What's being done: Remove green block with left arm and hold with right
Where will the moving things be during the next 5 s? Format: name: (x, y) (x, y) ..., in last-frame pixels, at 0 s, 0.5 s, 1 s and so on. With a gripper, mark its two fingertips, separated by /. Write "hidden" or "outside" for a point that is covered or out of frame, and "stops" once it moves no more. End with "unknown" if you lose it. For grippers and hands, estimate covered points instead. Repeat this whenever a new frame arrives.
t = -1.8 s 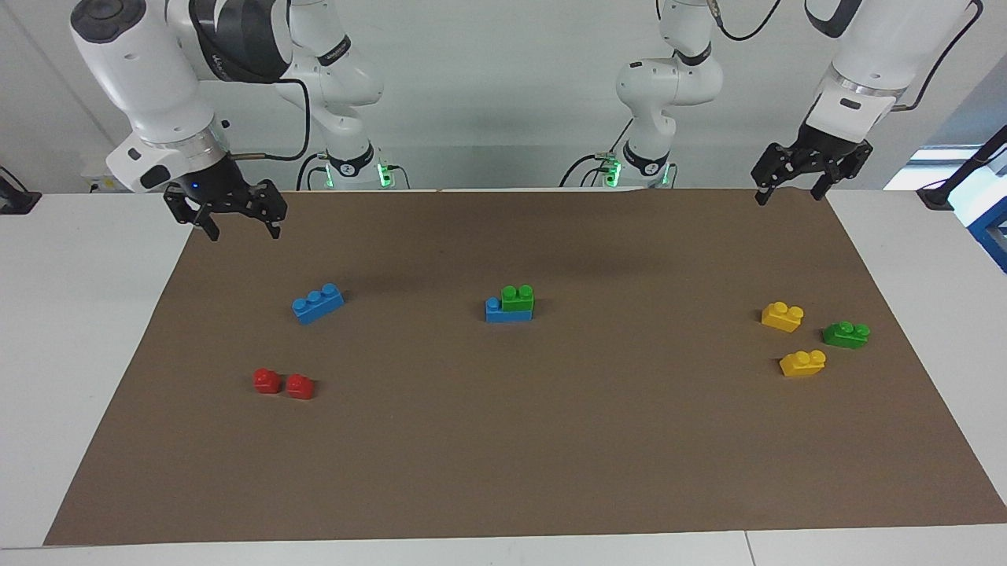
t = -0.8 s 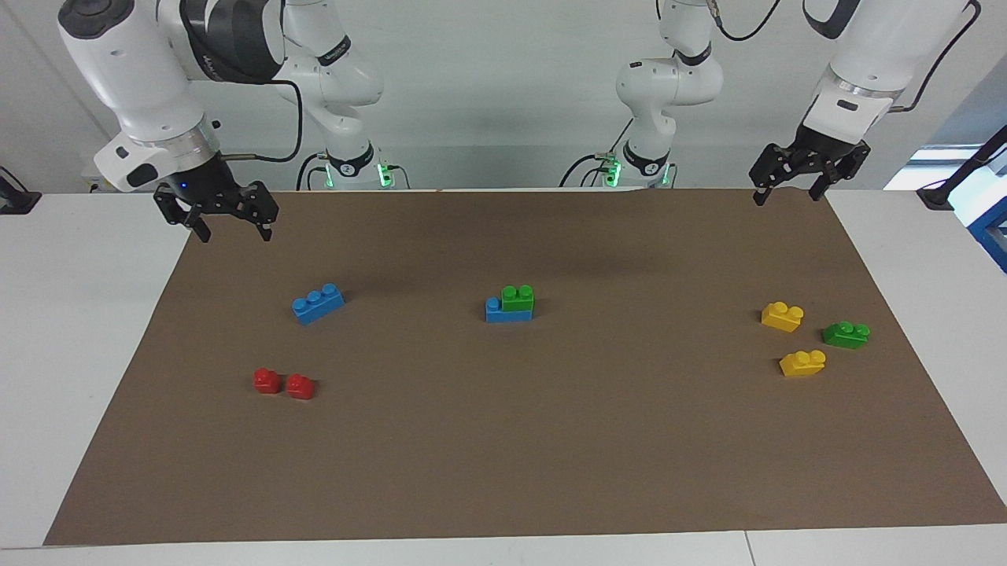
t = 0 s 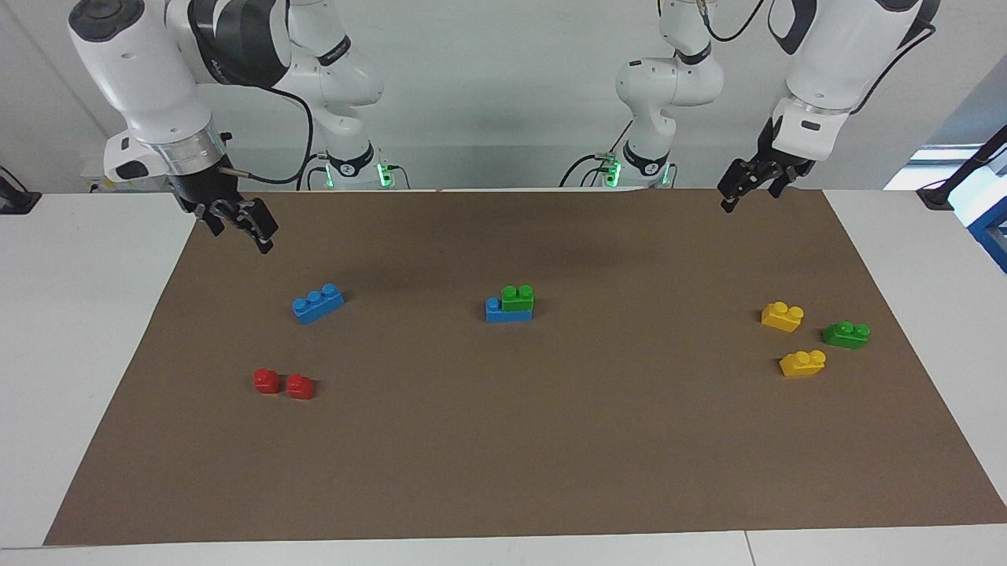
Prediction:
robot's left gripper: (729, 208)/(772, 194) (700, 211)/(732, 187) (667, 219)/(681, 187) (631, 224)/(631, 191) (595, 233)/(591, 200) (572, 258)/(565, 224) (558, 274)/(548, 240) (539, 286)/(529, 251) (535, 292)/(524, 258) (529, 305)/(517, 270) (528, 310)/(516, 275)
robot's right gripper: (222, 232)/(266, 249) (294, 223)/(309, 255) (341, 220)/(351, 253) (369, 221)/(377, 257) (403, 232)/(405, 270) (424, 245)/(429, 282) (437, 260)/(441, 296) (451, 275)/(454, 311) (470, 286)/(472, 321) (480, 290)/(482, 325) (492, 292)/(493, 326)

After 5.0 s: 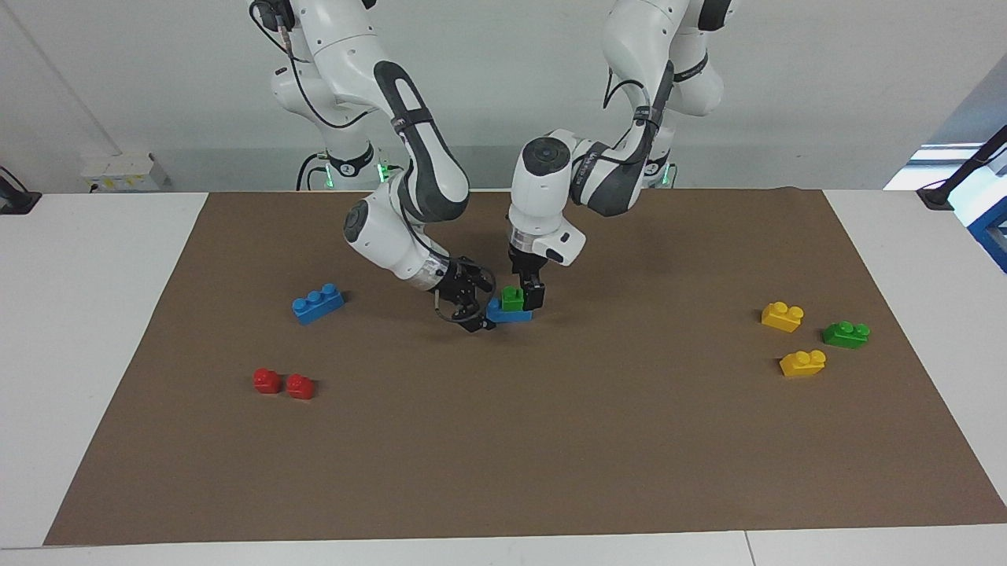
green block: (518, 299) (518, 299) (518, 299) (518, 299) (518, 299) (518, 299) (518, 297) (523, 285) (564, 267) (622, 272) (682, 286)
long blue block: (508, 311) (508, 311) (508, 311) (508, 311) (508, 311) (508, 311) (510, 313) (510, 313) (495, 317) (424, 320) (364, 325)
robot's left gripper: (528, 310)/(517, 275) (527, 315)/(515, 280) (527, 315)/(515, 281) (527, 315)/(516, 281) (527, 314)/(516, 283) (523, 308)/(519, 296) (524, 308)/(519, 295) (533, 293)/(529, 279) (568, 275)/(566, 261) (631, 286)/(631, 271) (694, 302)/(695, 288)
robot's right gripper: (492, 292)/(493, 326) (496, 293)/(498, 327) (499, 296)/(501, 325) (502, 305)/(503, 318) (502, 305)/(503, 318) (502, 305)/(503, 318) (502, 307)/(503, 319) (502, 307)/(503, 320) (495, 311)/(496, 324) (407, 316)/(409, 329) (347, 322)/(349, 334)

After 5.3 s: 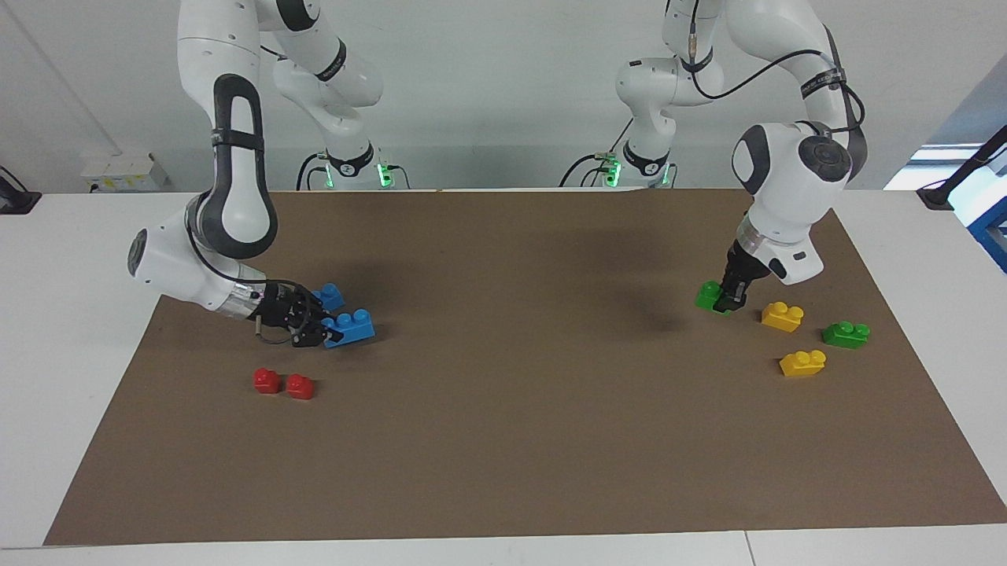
green block: (713, 296) (729, 308) (730, 323) (728, 334) stops
robot's left gripper: (720, 309)/(722, 296) (732, 321)/(735, 309) (737, 339)/(740, 327) (734, 346)/(737, 334) (736, 346)/(740, 334) (736, 353)/(746, 323) (747, 354)/(757, 324) (777, 335)/(786, 303) (793, 284)/(817, 257) (787, 229)/(828, 213) (768, 224)/(818, 215)
robot's right gripper: (340, 325)/(342, 337) (339, 334)/(341, 346) (338, 335)/(340, 347) (335, 330)/(339, 351) (334, 316)/(337, 348) (326, 288)/(345, 314) (283, 273)/(325, 284) (266, 258)/(320, 255) (246, 238)/(301, 234) (231, 231)/(288, 230) (228, 231)/(286, 229)

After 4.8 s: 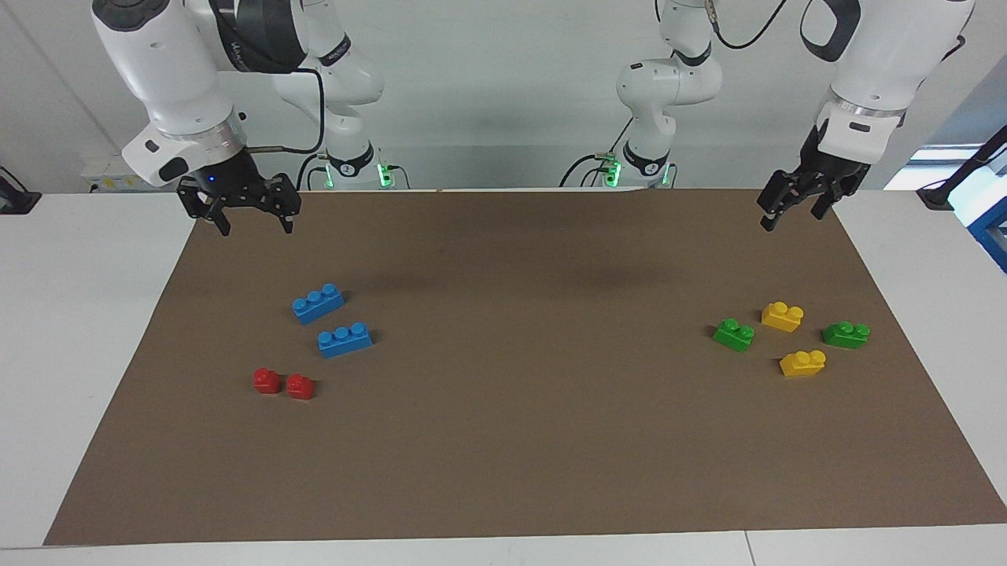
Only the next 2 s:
robot's left gripper: (770, 226)/(817, 215) (770, 222)/(821, 214) (763, 203)/(813, 195) stops

